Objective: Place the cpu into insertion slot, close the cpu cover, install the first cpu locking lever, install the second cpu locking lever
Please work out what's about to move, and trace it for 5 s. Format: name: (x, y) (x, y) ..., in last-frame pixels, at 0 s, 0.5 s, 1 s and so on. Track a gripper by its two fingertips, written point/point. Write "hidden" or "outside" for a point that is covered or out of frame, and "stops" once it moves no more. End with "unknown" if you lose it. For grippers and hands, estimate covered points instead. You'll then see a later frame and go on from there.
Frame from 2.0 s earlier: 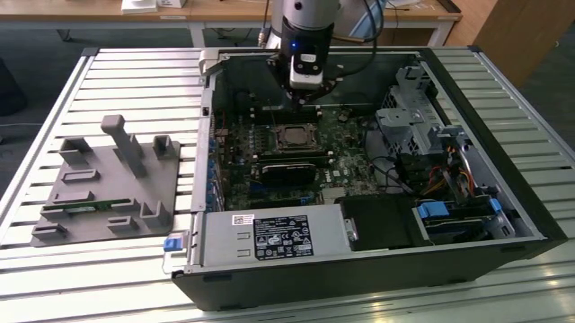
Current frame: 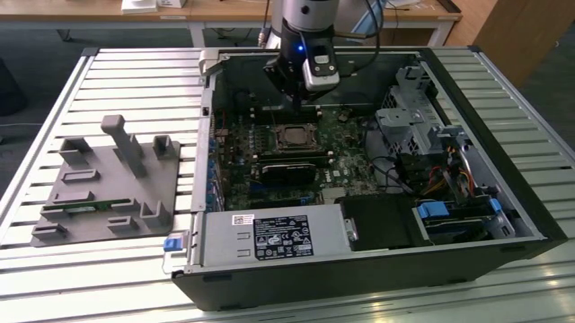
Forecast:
gripper: (296, 118)/(296, 118) (296, 118)/(295, 118) (295, 119)/(295, 118) (295, 119)/(295, 119) (295, 119)/(295, 119) (295, 119)/(295, 119) (295, 119)/(294, 119) (290, 119)/(289, 119) (283, 120)/(283, 120) (279, 121)/(279, 121) (276, 121)/(276, 121)

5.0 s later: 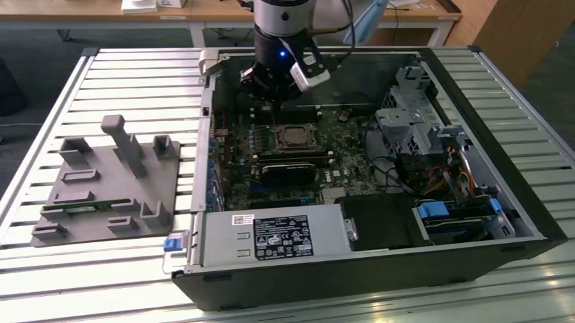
metal cpu locking lever: (273, 116) (273, 116) (273, 116) (273, 116) (273, 116) (274, 115) (274, 115) (275, 115) (280, 116) (284, 117) (289, 118)
gripper: (276, 121)/(276, 121) (273, 120)/(272, 120) (269, 120)/(269, 120) (267, 120)/(267, 120) (265, 118)/(264, 118) (264, 115)/(264, 115) (264, 114)/(264, 114) (270, 114)/(270, 114) (278, 113)/(278, 113) stops

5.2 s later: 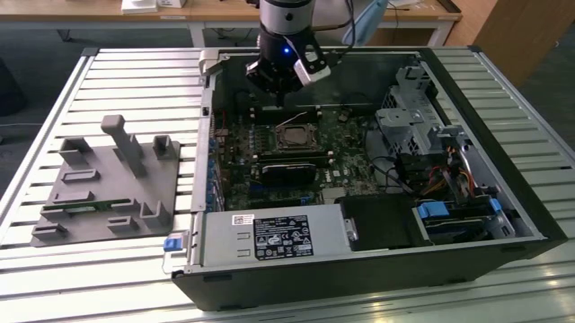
gripper: (279, 110)/(279, 110) (280, 112)/(280, 112) (283, 112)/(283, 112) (283, 113)/(283, 113) (284, 114)/(284, 114) (285, 116)/(285, 116) (287, 117)/(287, 117) (289, 117)/(288, 117) (289, 118)/(289, 118) stops

